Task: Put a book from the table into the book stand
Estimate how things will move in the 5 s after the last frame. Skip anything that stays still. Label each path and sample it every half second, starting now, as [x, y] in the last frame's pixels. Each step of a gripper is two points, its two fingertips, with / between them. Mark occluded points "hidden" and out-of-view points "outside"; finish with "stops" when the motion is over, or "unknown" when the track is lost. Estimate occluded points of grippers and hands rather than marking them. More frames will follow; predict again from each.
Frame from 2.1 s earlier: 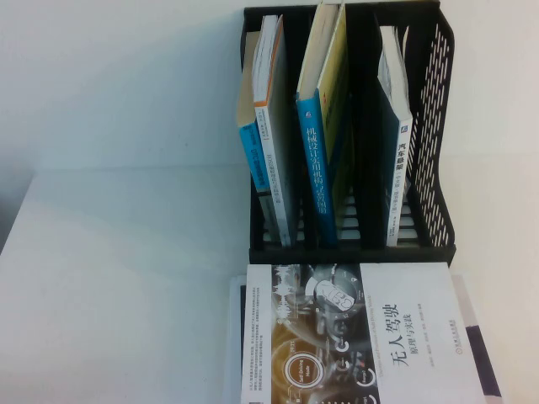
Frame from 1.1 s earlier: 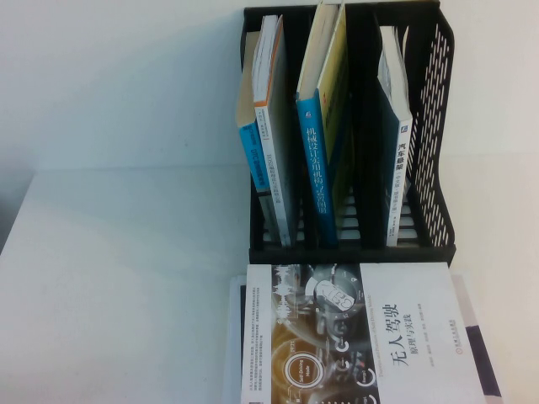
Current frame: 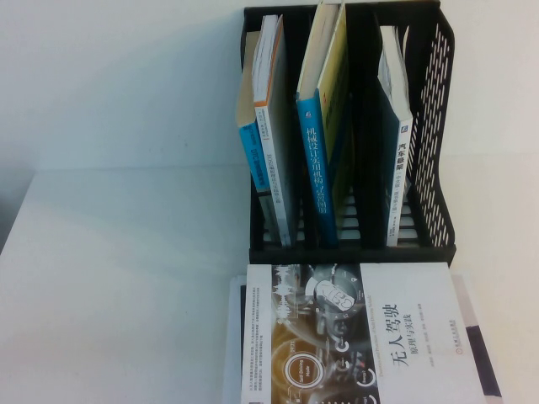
robot's left gripper: outside outside outside outside outside [137, 225]/[137, 225] [129, 249]/[129, 249] [162, 266]/[162, 266] [172, 229]/[172, 229] [176, 111]/[176, 111] [176, 111]/[176, 111]
robot's right gripper: outside outside outside outside outside outside [511, 319]/[511, 319] [489, 341]/[489, 341] stops

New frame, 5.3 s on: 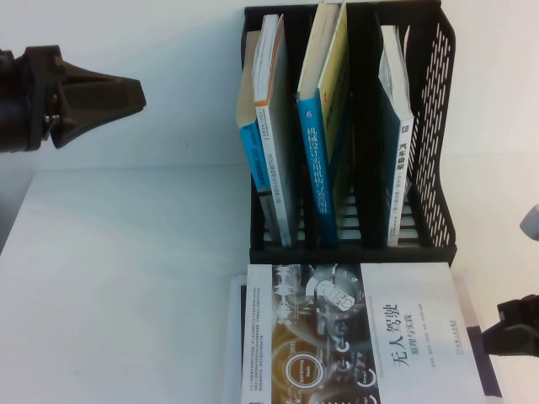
white and brown paperback book: [357, 337] [357, 337] [357, 337] [357, 337] [357, 337] [357, 337] [357, 337] [335, 337] [335, 337] [335, 337] [321, 336]
robot's left gripper: [167, 98]/[167, 98] outside [181, 168]/[181, 168] [230, 205]/[230, 205] [233, 250]/[233, 250] [226, 289]/[226, 289] [206, 300]/[206, 300] [189, 309]/[189, 309] [190, 314]/[190, 314] [191, 316]/[191, 316] [178, 312]/[178, 312]
robot's right gripper: [486, 343]/[486, 343] [486, 343]/[486, 343] [486, 343]/[486, 343] [485, 343]/[485, 343] [477, 335]/[477, 335] [491, 330]/[491, 330] [476, 353]/[476, 353] [447, 358]/[447, 358] [464, 330]/[464, 330] [455, 343]/[455, 343] [424, 343]/[424, 343]

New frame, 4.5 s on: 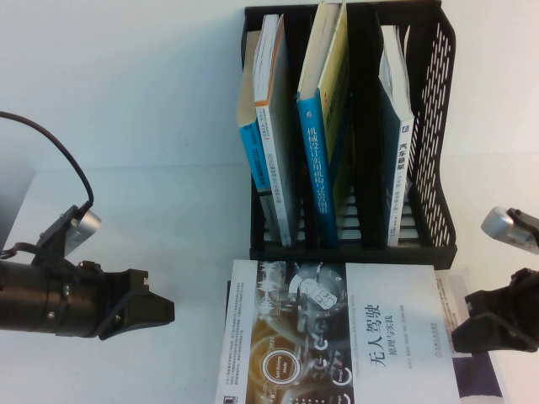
white and brown paperback book: [335, 337] [321, 336] [306, 336] [293, 336] [280, 336] [275, 336] [272, 329] [257, 293] [242, 257] [239, 220] [286, 177]
robot's left gripper: [191, 316]/[191, 316] [178, 312]/[178, 312] [170, 309]/[170, 309] [169, 310]/[169, 310] [150, 312]/[163, 298] [185, 340]/[201, 315] [221, 338]/[225, 333] [191, 278]/[194, 274] [133, 221]/[141, 218] [228, 200]/[239, 198] [299, 146]/[310, 145]
robot's right gripper: [455, 343]/[455, 343] [424, 343]/[424, 343] [411, 342]/[411, 342] [384, 344]/[384, 344] [386, 358]/[386, 358] [384, 366]/[384, 366] [385, 366]/[385, 366] [402, 309]/[402, 309] [481, 288]/[481, 288] [502, 313]/[502, 313] [504, 316]/[504, 316]

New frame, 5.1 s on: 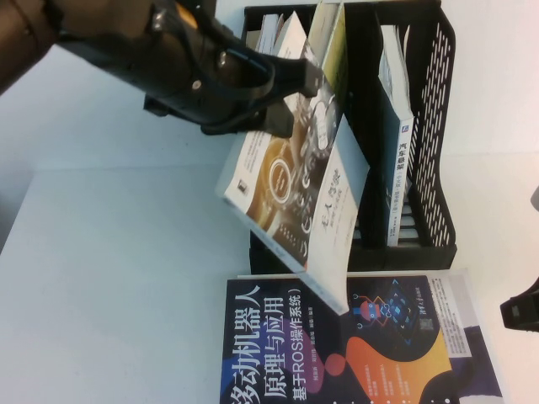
white and brown paperback book: [296, 168] [309, 145] [318, 128] [321, 122] [313, 113] [306, 109] [300, 102] [302, 99] [312, 101] [323, 104] [317, 114]
dark teal book with white spine: [395, 133] [395, 133] [403, 134] [424, 137] [436, 139] stops
robot's left gripper: [307, 136]/[317, 135] [320, 109]/[330, 108] [338, 66]/[348, 66] [337, 68]/[347, 68] [306, 47]/[317, 47] [306, 47]/[317, 47] [316, 42]/[327, 43] [320, 20]/[332, 21] [341, 34]/[352, 36] [331, 54]/[340, 53] [321, 65]/[331, 64]

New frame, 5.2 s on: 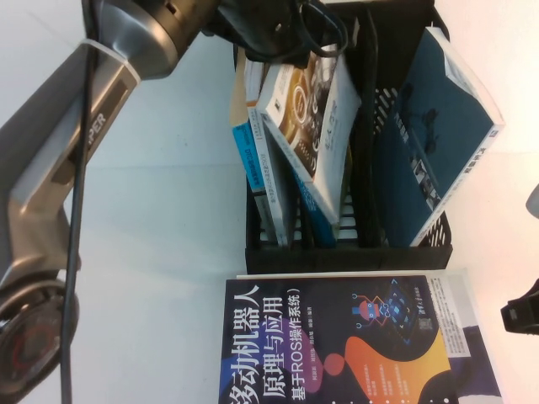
white and brown paperback book: [310, 119] [320, 129] [331, 139] [342, 145] [352, 146] stops
robot's left gripper: [317, 64]/[327, 65] [319, 68]/[329, 69] [328, 79]/[339, 81] outside/[327, 2] outside [352, 14]/[353, 14] [280, 96]/[280, 96] [295, 179]/[296, 180] [165, 123]/[165, 123] outside outside
robot's right gripper: [506, 319]/[506, 319] [505, 322]/[505, 322] [505, 324]/[505, 324] [505, 324]/[505, 324] outside outside outside stops

